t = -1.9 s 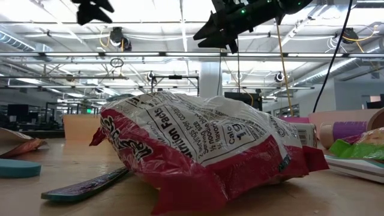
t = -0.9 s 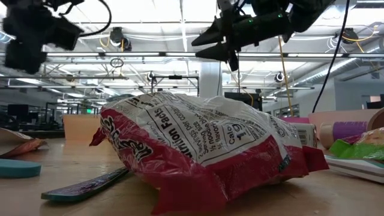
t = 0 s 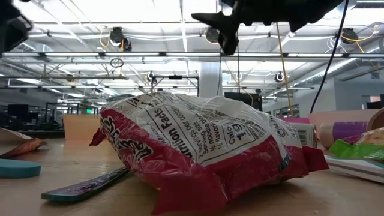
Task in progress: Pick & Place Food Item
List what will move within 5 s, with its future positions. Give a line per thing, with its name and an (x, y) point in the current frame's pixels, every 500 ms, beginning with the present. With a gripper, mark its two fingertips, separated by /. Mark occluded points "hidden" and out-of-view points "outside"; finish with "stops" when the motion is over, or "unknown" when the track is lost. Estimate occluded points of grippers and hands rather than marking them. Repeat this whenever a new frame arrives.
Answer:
brown snack packet: (11, 143) (11, 143) (11, 142) (8, 139) (8, 136) (55, 80) (122, 29) (168, 14) (182, 29) (174, 34) (173, 35)
robot's left gripper: outside outside outside outside outside (58, 79)/(59, 79) (117, 32)/(117, 32) (161, 14)/(161, 14) (174, 24)/(174, 24) (167, 28)/(167, 28) (167, 29)/(167, 29)
robot's right gripper: outside/(193, 16) outside/(193, 4) outside/(193, 6) outside/(193, 6) outside/(192, 8) outside/(190, 5) outside/(191, 6) outside/(190, 10) (191, 2)/(191, 18) (197, 9)/(196, 23) (198, 15)/(197, 30)

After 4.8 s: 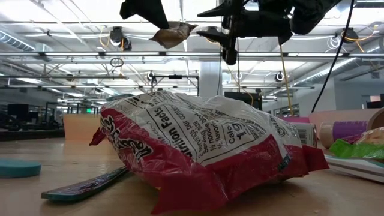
brown snack packet: (173, 35) (172, 35) (172, 35) (174, 34) (175, 33) (184, 34) (189, 43) (191, 44) (191, 44) (191, 45) (189, 50)
robot's left gripper: (166, 29)/(167, 29) (167, 30)/(167, 29) (167, 29)/(167, 29) (170, 27)/(170, 26) (170, 27)/(170, 26) (177, 21)/(179, 16) (169, 30)/(172, 19) (168, 33)/(171, 19) (184, 23)/(187, 9) (183, 25)/(185, 16) (184, 23)/(185, 23)
robot's right gripper: (198, 18)/(197, 32) (197, 17)/(196, 30) (197, 25)/(197, 27) (197, 23)/(197, 30) (197, 27)/(197, 28) (197, 27)/(197, 27) (197, 20)/(197, 20) (198, 13)/(198, 13) stops

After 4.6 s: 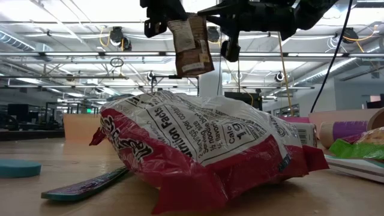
brown snack packet: (191, 45) (188, 51) (185, 58) (180, 59) (179, 68) (179, 89) (178, 102) (178, 105) hidden hidden hidden
robot's left gripper: (183, 25)/(185, 19) (185, 23)/(185, 23) (185, 29)/(185, 29) (174, 47)/(174, 46) (175, 53)/(175, 53) (179, 81)/(179, 81) (176, 91)/(176, 91) (175, 95)/(175, 95) (173, 100)/(173, 100) (175, 103)/(175, 103) (176, 103)/(176, 103)
robot's right gripper: (199, 15)/(199, 15) (199, 15)/(199, 15) (198, 6)/(196, 18) (198, 23)/(199, 37) (200, 30)/(202, 42) (210, 35)/(211, 46) (217, 40)/(218, 50) (217, 47)/(219, 56) stops

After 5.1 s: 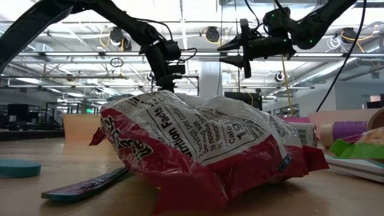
robot's left gripper: (176, 102)/(176, 102) (176, 102)/(176, 102) (178, 95)/(179, 95) (172, 59)/(173, 58) (145, 13)/(146, 9) (129, 1)/outside (71, 62)/(67, 56) outside outside outside outside
robot's right gripper: (218, 50)/(219, 59) (218, 50)/(219, 59) (218, 50)/(219, 59) (217, 50)/(219, 59) (213, 46)/(214, 56) (202, 36)/(203, 47) (195, 28)/(197, 40) outside/(195, 18) outside outside outside/(200, 3)

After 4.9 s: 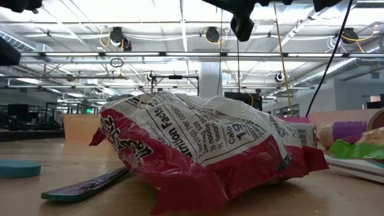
teal spoon: (9, 168) (9, 168) (9, 168) (7, 167) (11, 161) (13, 151) (22, 127) (66, 50) (121, 22) hidden hidden
robot's left gripper: outside outside outside outside outside outside outside (59, 53)/(57, 49) (140, 21)/(141, 15) outside outside
robot's right gripper: outside outside/(200, 12) outside/(201, 15) outside/(201, 15) outside/(201, 15) outside/(200, 16) (199, 2)/(199, 21) outside outside outside (219, 0)/outside

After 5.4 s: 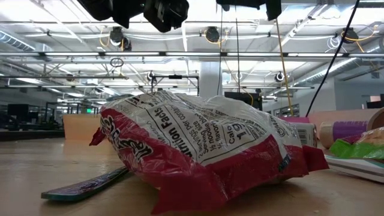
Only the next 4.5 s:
teal spoon: hidden hidden hidden hidden hidden (233, 3) (238, 32) (231, 44) (225, 37) (223, 34)
robot's left gripper: outside outside outside outside (205, 2)/outside (196, 5)/outside (189, 1)/outside (196, 8)/outside (200, 36)/(198, 20) (209, 27)/(209, 13)
robot's right gripper: (217, 2)/outside (216, 1)/outside (217, 1)/outside outside outside (231, 2)/(231, 2) (240, 52)/(240, 52) (238, 69)/(238, 70) (230, 50)/(230, 50) (227, 49)/(227, 49)

